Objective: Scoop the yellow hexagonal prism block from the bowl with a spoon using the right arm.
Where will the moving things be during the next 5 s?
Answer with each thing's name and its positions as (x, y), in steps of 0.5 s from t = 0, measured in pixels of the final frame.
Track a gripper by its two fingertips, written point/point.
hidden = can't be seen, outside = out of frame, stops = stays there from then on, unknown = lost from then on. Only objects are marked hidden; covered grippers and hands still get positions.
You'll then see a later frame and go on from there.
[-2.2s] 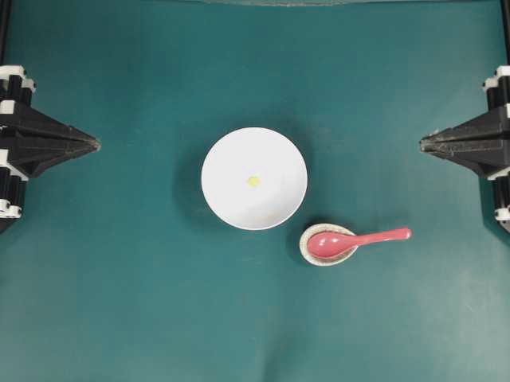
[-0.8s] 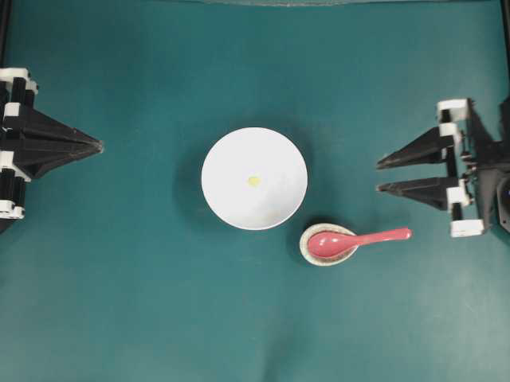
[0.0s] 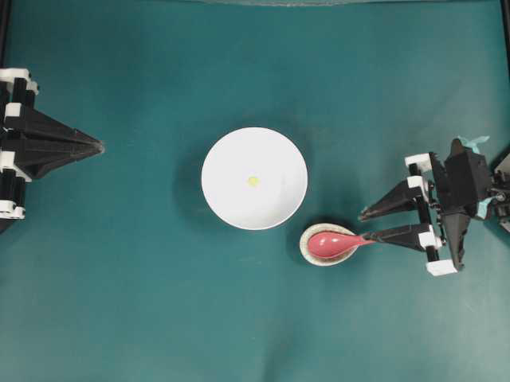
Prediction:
robot's right gripper: (369, 245)/(363, 205) (369, 250)/(365, 212) (368, 253)/(364, 216) (368, 253)/(365, 217) (370, 254)/(366, 218) (367, 253)/(363, 221) (366, 250)/(363, 224) (366, 253)/(363, 226) (368, 251)/(365, 224) (367, 252)/(364, 219) (368, 252)/(365, 219)

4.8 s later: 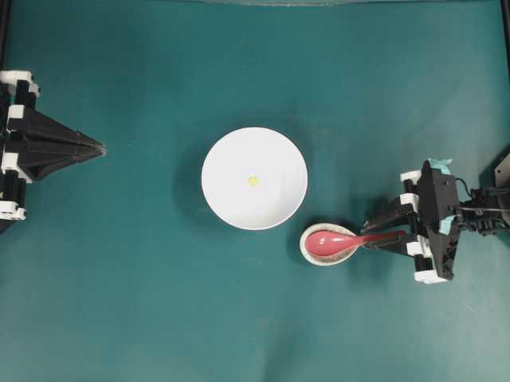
red spoon: (351, 242) (351, 242) (351, 242) (351, 242) (351, 242) (351, 242) (351, 242) (351, 242) (350, 242) (346, 241) (334, 228)
robot's right gripper: (367, 252)/(364, 219) (368, 252)/(365, 218) (369, 255)/(365, 215) (370, 253)/(367, 214) (369, 253)/(365, 213) (369, 257)/(364, 217) (369, 258)/(364, 217) (369, 257)/(364, 217) (368, 251)/(364, 224) (364, 249)/(361, 223) (358, 241)/(356, 214)

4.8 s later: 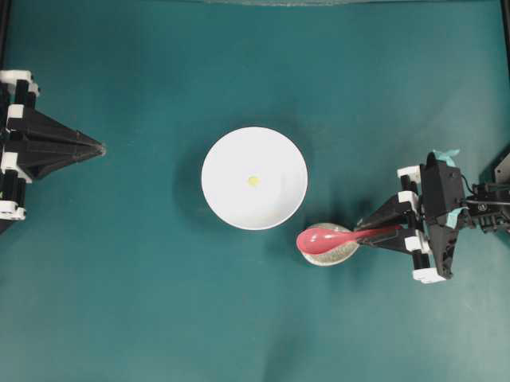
red spoon: (343, 238) (323, 216) (310, 194) (300, 182) (290, 183) (288, 184) (283, 182) (273, 175) (255, 164) (272, 165) (279, 169)
robot's right gripper: (362, 247)/(359, 220) (351, 227)/(350, 200) (336, 203)/(338, 176) (329, 185)/(336, 160) (313, 190)/(322, 166) (309, 191)/(318, 166) (299, 188)/(308, 164) (287, 182)/(296, 158) (268, 171)/(277, 146) (297, 172)/(306, 146) (301, 177)/(312, 152)

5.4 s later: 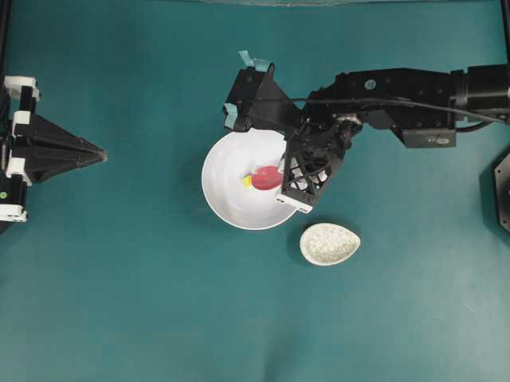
red spoon: (275, 176) (268, 178) (261, 180) (249, 181) (249, 178) (250, 174) (258, 163) (266, 154) (273, 148) (277, 146) (277, 146)
yellow hexagonal block: (247, 181) (241, 180) (233, 180) (221, 181) (222, 177) (225, 173) (233, 161) (242, 151) (250, 146) (254, 143) (254, 143)
robot's right gripper: (294, 184)/(304, 159) (289, 189)/(298, 164) (272, 187)/(282, 163) (259, 186)/(268, 162) (253, 184)/(262, 160) (262, 179)/(271, 155) (271, 171)/(280, 147) (296, 161)/(303, 135) (303, 158)/(309, 131) stops

